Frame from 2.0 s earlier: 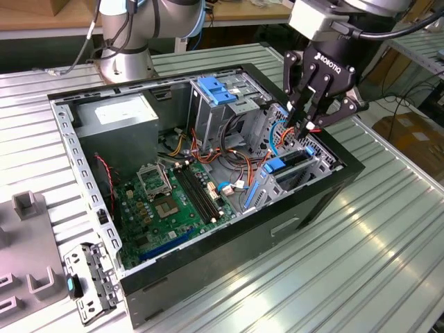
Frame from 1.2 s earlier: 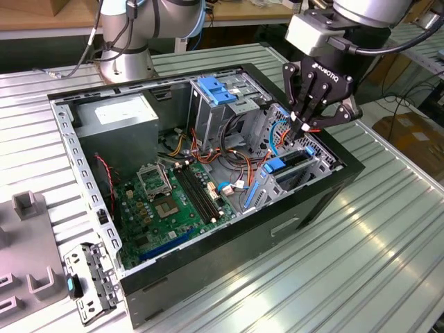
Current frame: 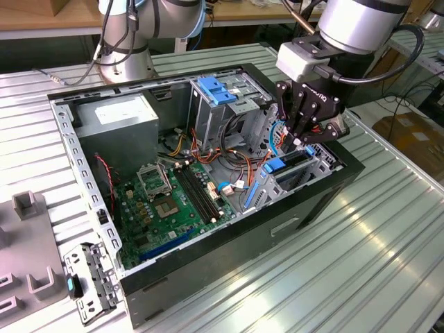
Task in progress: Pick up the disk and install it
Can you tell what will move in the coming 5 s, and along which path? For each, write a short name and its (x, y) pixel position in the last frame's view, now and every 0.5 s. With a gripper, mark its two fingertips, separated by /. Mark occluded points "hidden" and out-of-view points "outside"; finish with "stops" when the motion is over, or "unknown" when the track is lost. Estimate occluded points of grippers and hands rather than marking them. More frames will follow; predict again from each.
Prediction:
gripper: (290, 148)/(290, 148) (290, 148)/(290, 148) (290, 148)/(290, 148) (290, 148)/(290, 148) (297, 145)/(297, 145) (307, 141)/(307, 142) (312, 139)/(312, 139) (313, 138)/(314, 138) (314, 134)/(315, 134) (313, 126)/(313, 126) (313, 126)/(313, 126)

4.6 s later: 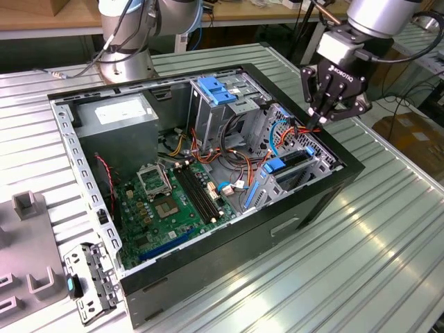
gripper: (313, 126)/(313, 126) (313, 126)/(313, 126) (314, 126)/(314, 126) (315, 125)/(316, 125) (319, 122)/(319, 122) (319, 122)/(320, 122) (316, 122)/(323, 124) stops

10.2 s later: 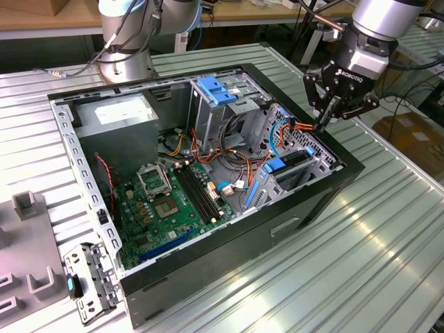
orange and red power cable: (297, 128) (296, 129) (295, 129) (294, 129) (294, 129) (293, 129) (292, 129) (290, 130) (289, 130) stops
gripper: (317, 125)/(320, 126) (314, 126)/(318, 127) (314, 126)/(318, 128) (313, 126)/(316, 128) (311, 127)/(314, 129) (311, 127)/(314, 129) (310, 127)/(313, 130) (308, 128)/(311, 131) (303, 130)/(306, 133) stops

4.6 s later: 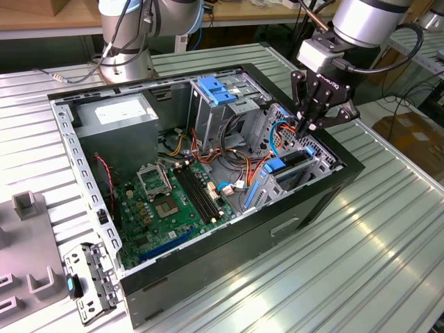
orange and red power cable: (288, 131) (288, 132) (287, 133) (287, 134) (287, 135) (286, 136) (286, 137) stops
gripper: (302, 130)/(305, 133) (302, 130)/(305, 133) (302, 130)/(305, 133) (303, 132)/(306, 135) (301, 135)/(304, 138) (299, 139)/(302, 141) (299, 140)/(301, 142) (300, 142)/(303, 145) stops

